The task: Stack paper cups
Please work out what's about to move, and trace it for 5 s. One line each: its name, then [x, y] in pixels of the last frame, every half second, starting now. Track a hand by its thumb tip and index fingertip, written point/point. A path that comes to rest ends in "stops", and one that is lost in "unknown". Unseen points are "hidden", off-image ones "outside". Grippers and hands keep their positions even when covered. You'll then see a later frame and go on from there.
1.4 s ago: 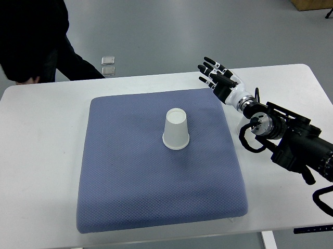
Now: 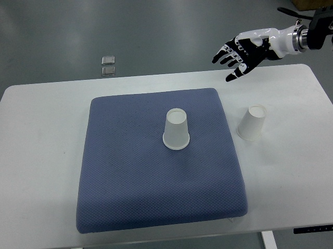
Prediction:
white paper cup: [252, 123] [252, 123] [252, 123] [252, 123] [252, 124] [254, 124] [256, 113] [257, 55] [201, 71] [173, 87] [173, 95]
black and white robot hand: [227, 80]/[213, 62] [249, 87]/[233, 71] [272, 94]/[252, 80] [250, 109]/[241, 94] [253, 119]/[245, 103] [256, 125]/[249, 109] [260, 113]/[252, 98] [264, 53]/[250, 38] [207, 69]/[190, 54] [179, 85]/[162, 71] [178, 94]/[163, 79]

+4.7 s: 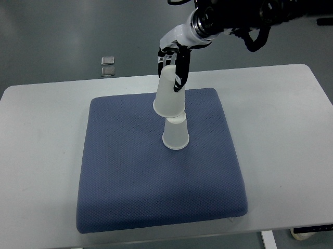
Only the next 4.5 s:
white paper cup: [170, 92] [174, 97] [178, 101] [178, 105] [178, 108] [179, 114] [179, 121] [176, 128] stops
black and white robot hand: [176, 91]/[160, 76] [180, 96]/[164, 81] [184, 100]/[169, 86] [184, 104]/[170, 90] [184, 107]/[170, 93] [186, 113]/[173, 98] [185, 118]/[173, 103] [179, 121]/[168, 104] [190, 78]/[178, 69] [202, 35]/[189, 34]

